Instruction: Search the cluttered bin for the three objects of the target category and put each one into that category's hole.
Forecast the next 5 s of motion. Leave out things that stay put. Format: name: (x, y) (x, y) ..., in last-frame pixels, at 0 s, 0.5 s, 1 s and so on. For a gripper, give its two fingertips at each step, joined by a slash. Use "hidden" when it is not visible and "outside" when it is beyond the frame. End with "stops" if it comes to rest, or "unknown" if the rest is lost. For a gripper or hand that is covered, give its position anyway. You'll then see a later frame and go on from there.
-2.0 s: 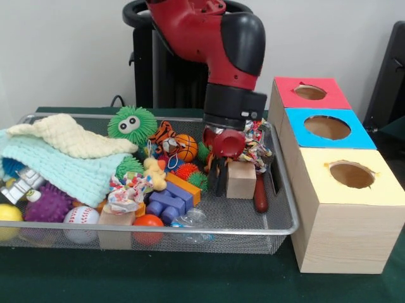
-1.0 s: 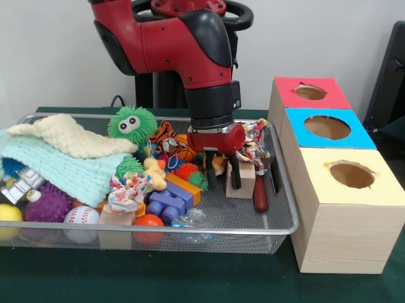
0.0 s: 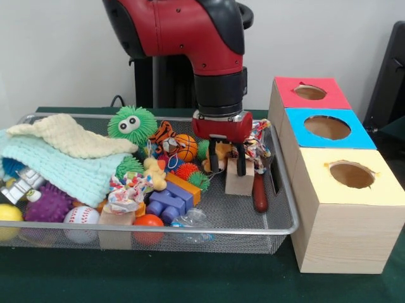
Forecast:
gripper: (236, 172)/(216, 170) (234, 179)/(213, 176) (228, 190)/(206, 187) (222, 200)/(198, 198) (213, 211)/(190, 208) (205, 216)/(184, 211) (202, 215)/(181, 210) (200, 212)/(178, 207) (200, 212)/(178, 207) (202, 213)/(180, 209) (203, 219)/(181, 216)

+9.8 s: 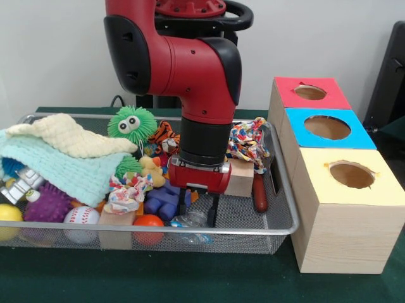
crushed clear plastic bottle: (192, 228) (192, 228) (191, 228) (191, 228) (191, 228) (191, 228) (197, 228) (193, 227) (185, 226) (182, 222) (182, 216)
gripper: (203, 224)/(182, 221) (203, 224)/(181, 221) (203, 224)/(181, 221) (202, 224)/(181, 221) (202, 224)/(181, 221) (202, 224)/(181, 221) (202, 224)/(180, 221) (201, 226)/(179, 224) (194, 230)/(171, 228) (183, 230)/(168, 228) (179, 229)/(165, 227)

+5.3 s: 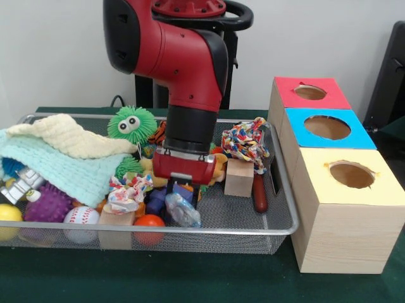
crushed clear plastic bottle: (183, 210) (180, 187) (169, 184) (163, 187) (195, 174) (225, 164) (233, 162) (241, 158) (242, 156) (240, 144) (234, 119)
gripper: (181, 219)/(168, 217) (179, 194)/(166, 192) (166, 191)/(157, 189) (164, 188)/(155, 187) (197, 172)/(189, 171) (225, 162)/(217, 162) (233, 159)/(225, 159) (240, 154)/(232, 154) (240, 154)/(233, 154) (239, 143)/(232, 142) (233, 118)/(226, 118)

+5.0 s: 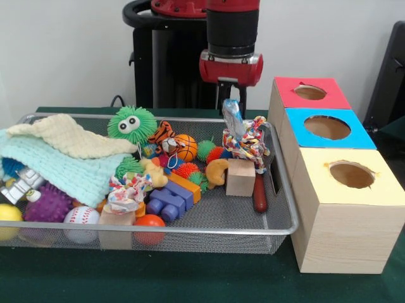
crushed clear plastic bottle: (234, 119) (237, 111) (240, 113) (247, 113) (244, 110) (243, 109) (277, 112) (278, 113) (278, 111) (282, 101) (291, 88)
gripper: (233, 117)/(226, 116) (237, 110)/(229, 109) (241, 112)/(234, 111) (248, 111)/(240, 111) (240, 106)/(232, 106) (246, 107)/(239, 107) (275, 107)/(268, 108) (275, 108)/(268, 108) (274, 107)/(267, 107) (279, 96)/(271, 96) (289, 83)/(281, 84)

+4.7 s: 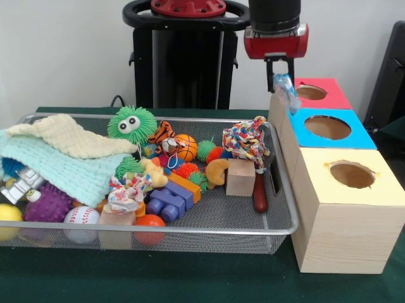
crushed clear plastic bottle: (287, 93) (295, 85) (301, 85) (304, 87) (308, 90) (315, 92) (320, 92) (326, 93) (330, 93) (331, 95) (333, 97)
gripper: (283, 90)/(275, 90) (290, 83)/(282, 83) (294, 84)/(287, 85) (295, 86)/(287, 87) (300, 87)/(292, 87) (307, 89)/(299, 89) (313, 89)/(305, 89) (316, 90)/(308, 91) (319, 91)/(311, 92) (320, 92)/(313, 93) (322, 96)/(314, 97)

